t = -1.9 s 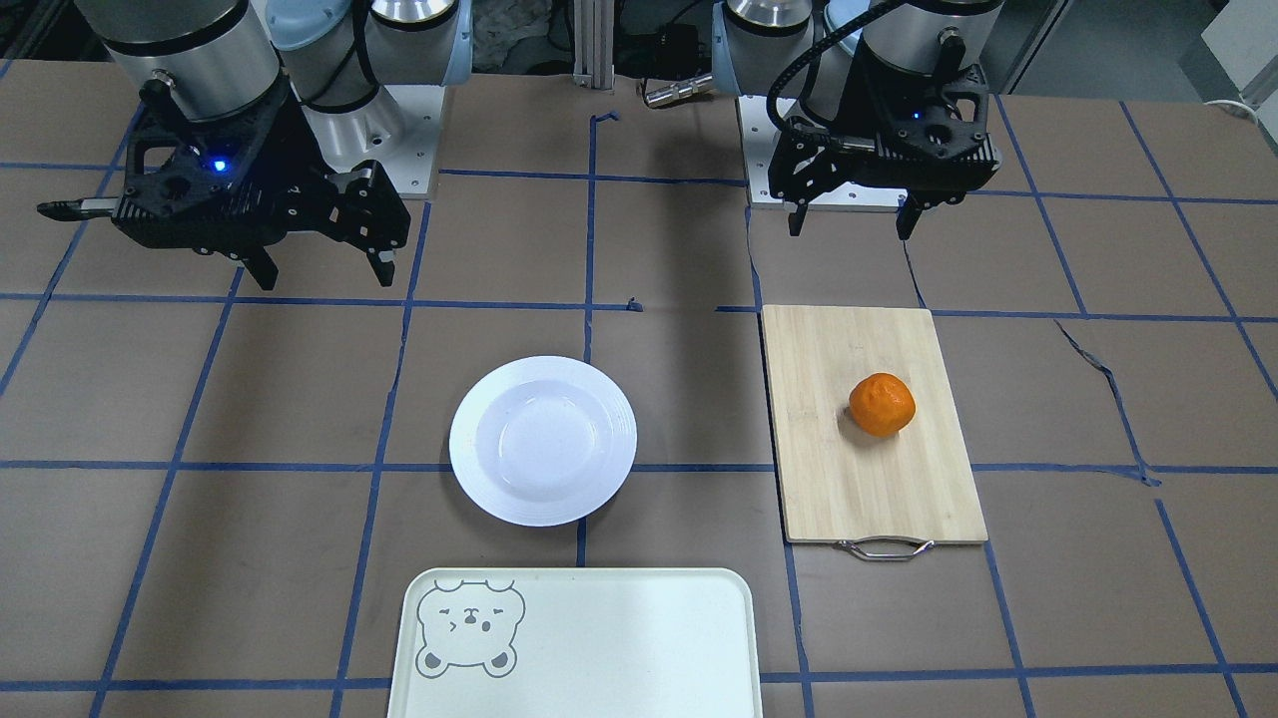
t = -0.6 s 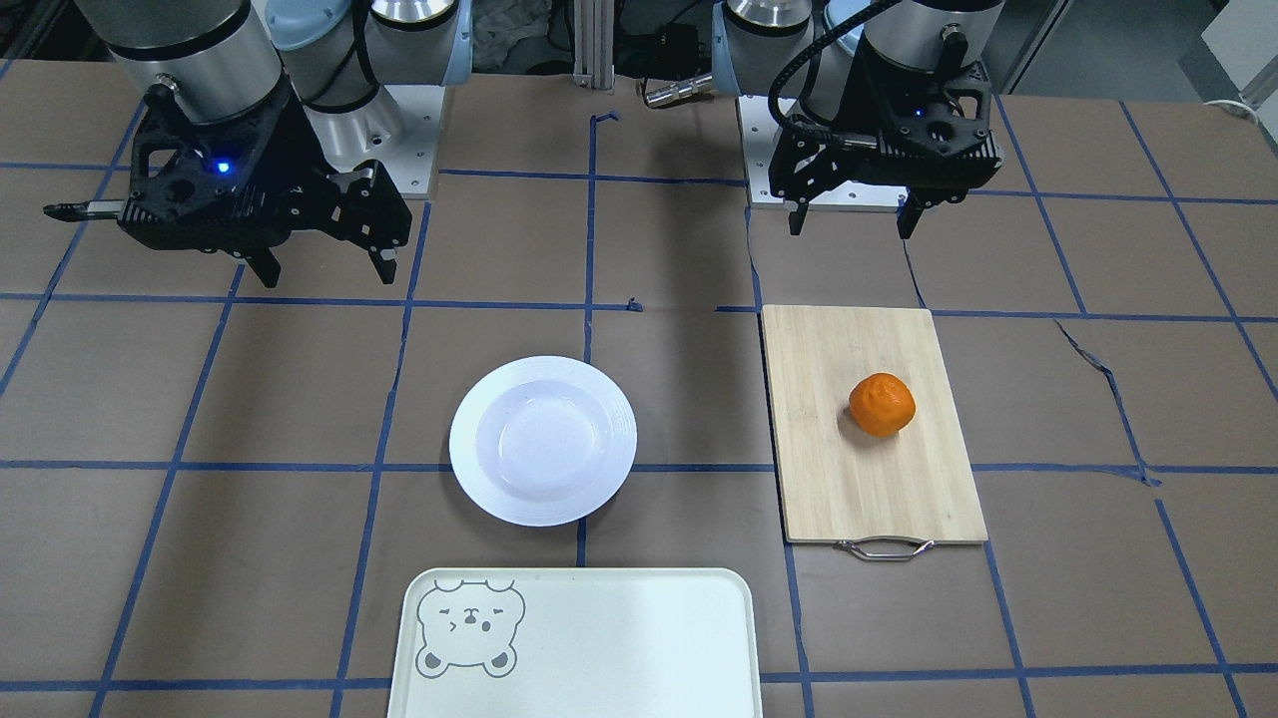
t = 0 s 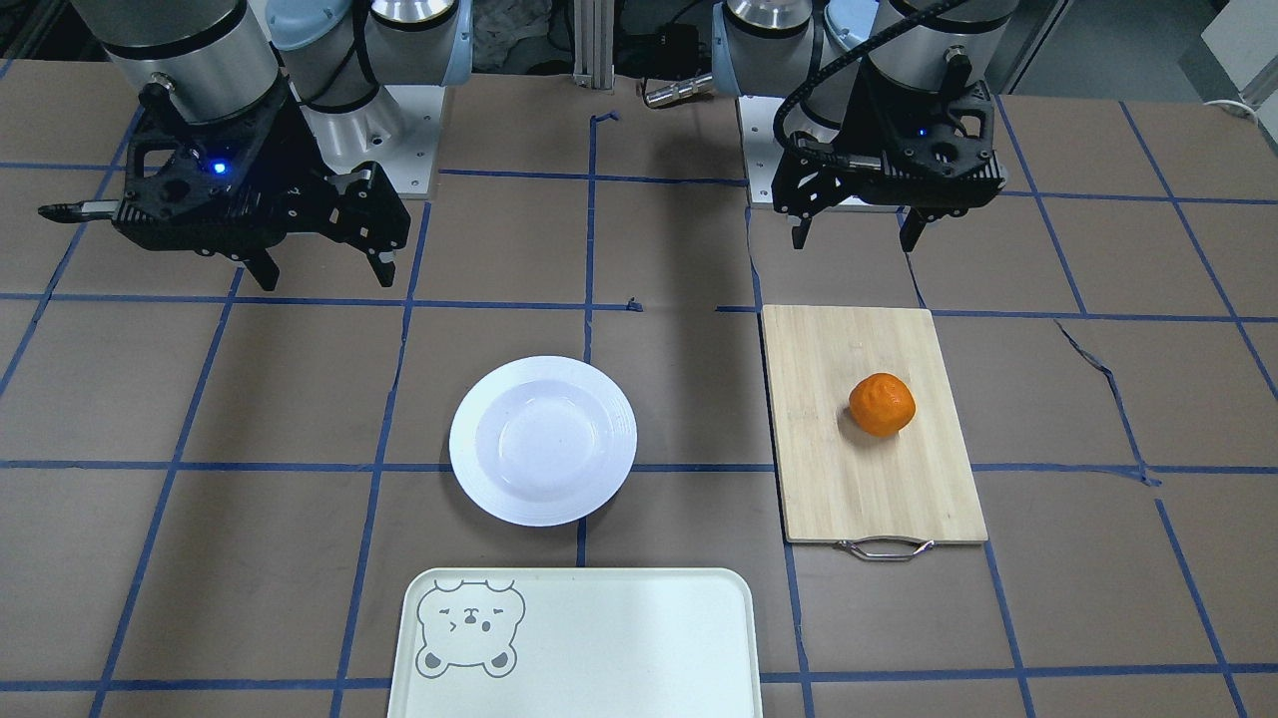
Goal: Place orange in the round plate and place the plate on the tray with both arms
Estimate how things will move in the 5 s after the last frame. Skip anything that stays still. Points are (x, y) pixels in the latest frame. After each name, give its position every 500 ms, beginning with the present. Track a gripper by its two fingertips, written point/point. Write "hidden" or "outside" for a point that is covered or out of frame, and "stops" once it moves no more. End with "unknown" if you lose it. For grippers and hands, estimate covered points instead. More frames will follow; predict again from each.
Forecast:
orange: (881, 405) (881, 405) (881, 405) (881, 405) (881, 405) (807, 414) (734, 422) (637, 425) (578, 425) (557, 425) (547, 425)
robot's left gripper: (899, 246)/(801, 244) (937, 309)/(849, 317) (950, 387)/(874, 401) (923, 407)/(853, 417) (919, 407)/(851, 411) (908, 412)/(853, 413) (795, 426)/(742, 430) (618, 425)/(563, 428) (569, 427)/(514, 428) (600, 418)/(529, 420) (715, 338)/(631, 331)
robot's right gripper: (386, 280)/(280, 283) (384, 280)/(277, 283) (383, 280)/(277, 283) (383, 279)/(277, 282) (386, 280)/(281, 283) (387, 283)/(282, 285) (387, 283)/(283, 286) (364, 288)/(261, 288) (357, 290)/(255, 289) (362, 300)/(261, 300) (390, 332)/(301, 337)

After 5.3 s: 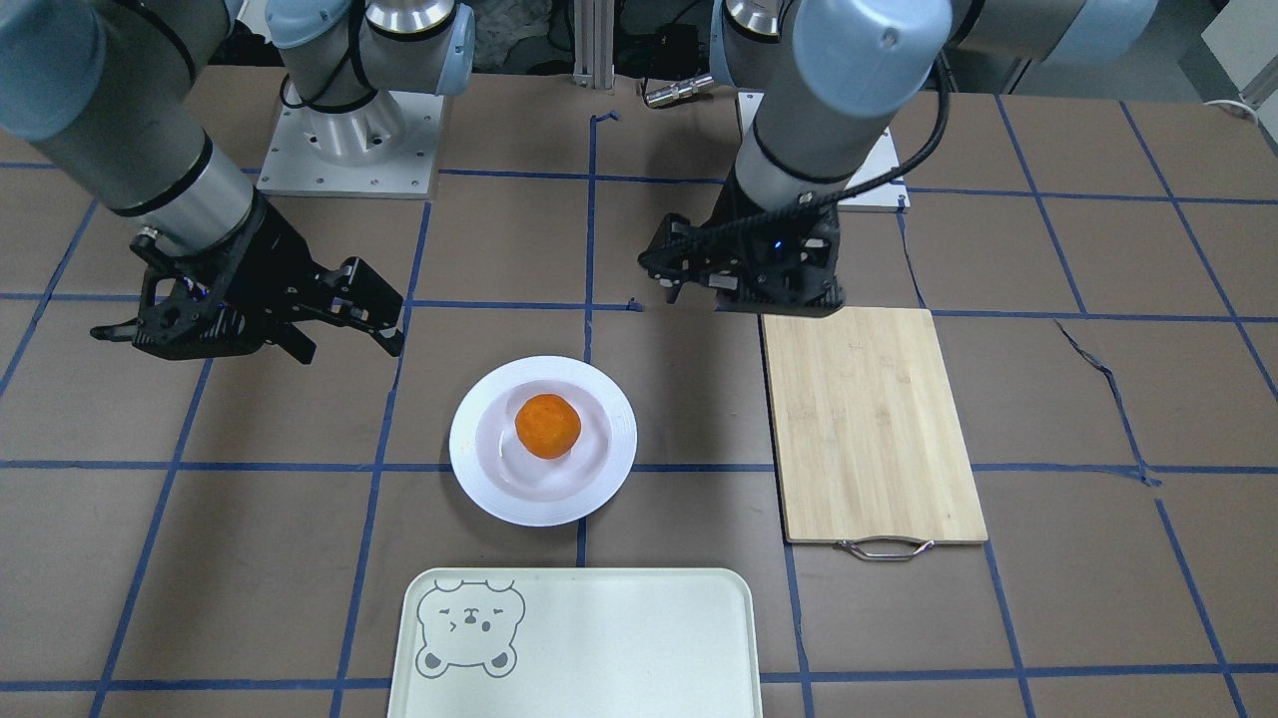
robot's left gripper: (788, 285)/(697, 280) (848, 250)/(752, 249) (860, 263)/(762, 258) stops
robot's right gripper: (404, 358)/(327, 367) (461, 383)/(402, 400) (490, 389)/(442, 413) (497, 399)/(453, 427) (492, 399)/(451, 426) (511, 391)/(474, 417) (524, 388)/(490, 411) (521, 394)/(498, 409) (505, 405)/(500, 408) (495, 410)/(490, 412) (491, 400)/(486, 400)

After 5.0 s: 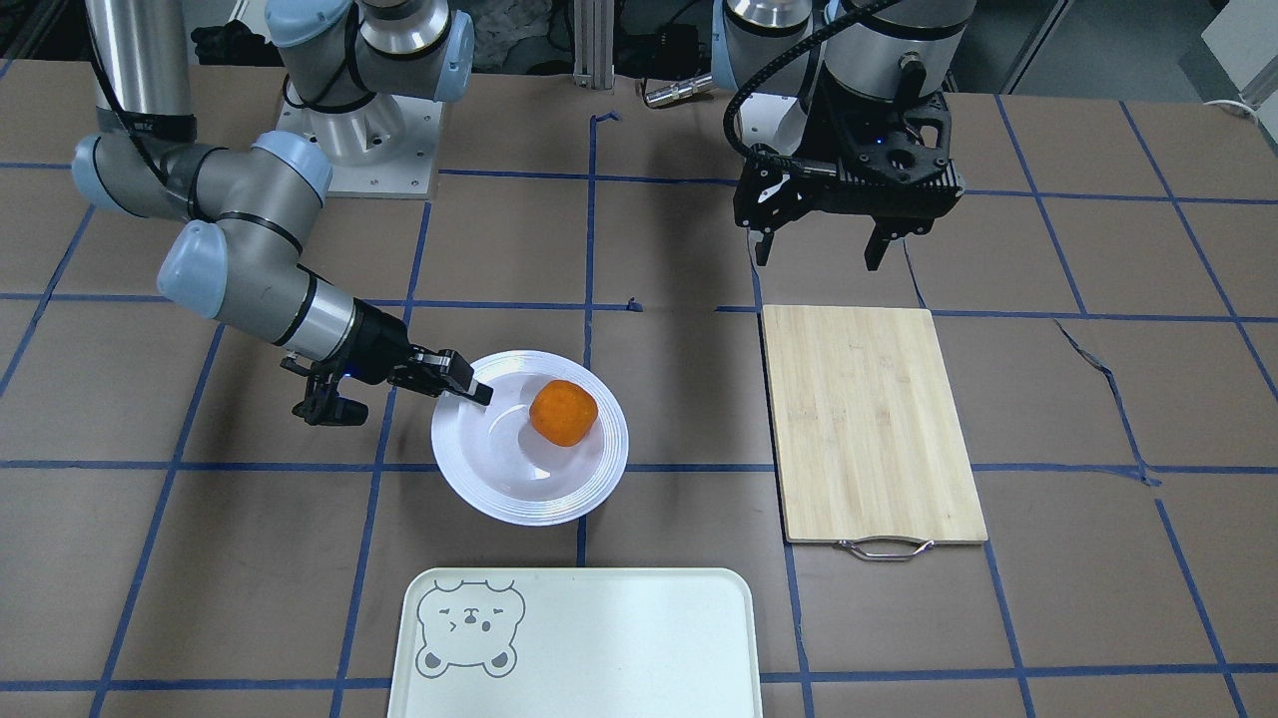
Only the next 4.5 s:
orange: (563, 413) (572, 472) (581, 531) (604, 592) (627, 654) (615, 654) (604, 658) (594, 668) stops
white round plate: (529, 437) (536, 500) (543, 562) (565, 611) (587, 660) stops
robot's right gripper: (491, 400)/(486, 400) (475, 441)/(470, 441) (512, 537)/(507, 536) (541, 626)/(536, 624) (543, 631)/(538, 629) (542, 628)/(527, 621) (487, 647)/(447, 633) (412, 592)/(356, 582) (372, 409)/(292, 404) (375, 305)/(290, 303)

